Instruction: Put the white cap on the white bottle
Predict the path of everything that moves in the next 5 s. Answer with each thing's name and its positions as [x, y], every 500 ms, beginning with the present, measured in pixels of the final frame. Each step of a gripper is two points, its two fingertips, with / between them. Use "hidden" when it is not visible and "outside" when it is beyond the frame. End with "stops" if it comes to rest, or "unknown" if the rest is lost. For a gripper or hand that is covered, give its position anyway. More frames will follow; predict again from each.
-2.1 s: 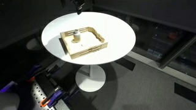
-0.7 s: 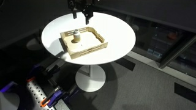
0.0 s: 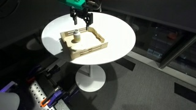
white bottle cap: [85, 46] [85, 46] [85, 46] [85, 46] [85, 46] [85, 46] [85, 45] [84, 42] [83, 37] [82, 34] [81, 32]
gripper: [87, 30]/[76, 25] [88, 34]/[78, 29] [88, 41]/[79, 37] [89, 44]/[80, 40] [90, 46]/[81, 42] [90, 46]/[81, 43] [88, 47]/[83, 45] [88, 45]/[84, 43] [87, 40]/[83, 38] [84, 35]/[80, 34] [84, 35]/[79, 34]

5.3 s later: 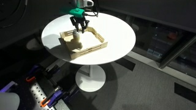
white bottle cap: [80, 32] [79, 31] [78, 30] [77, 29] [76, 29] stops
gripper: [83, 34]/[78, 32] [82, 32]/[77, 31] [81, 31]/[76, 30] [80, 31]/[75, 29] [79, 31]/[74, 29] [78, 31]/[74, 30] stops

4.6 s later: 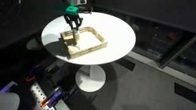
gripper: [77, 31]/[73, 30] [77, 31]/[73, 30] [77, 30]/[73, 29] [78, 30]/[73, 29] [78, 31]/[73, 30] [78, 31]/[73, 30] [78, 31]/[73, 30] [78, 31]/[72, 29] [80, 30]/[70, 27] [80, 28]/[69, 26] [78, 26]/[67, 24]

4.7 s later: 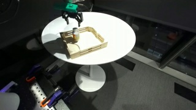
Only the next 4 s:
gripper: [79, 27]/[69, 25] [77, 27]/[67, 24] [76, 28]/[66, 25] [76, 28]/[66, 26] [76, 29]/[65, 26] [76, 30]/[65, 27] [76, 29]/[66, 26] [78, 24]/[68, 20] [75, 10]/[65, 7]

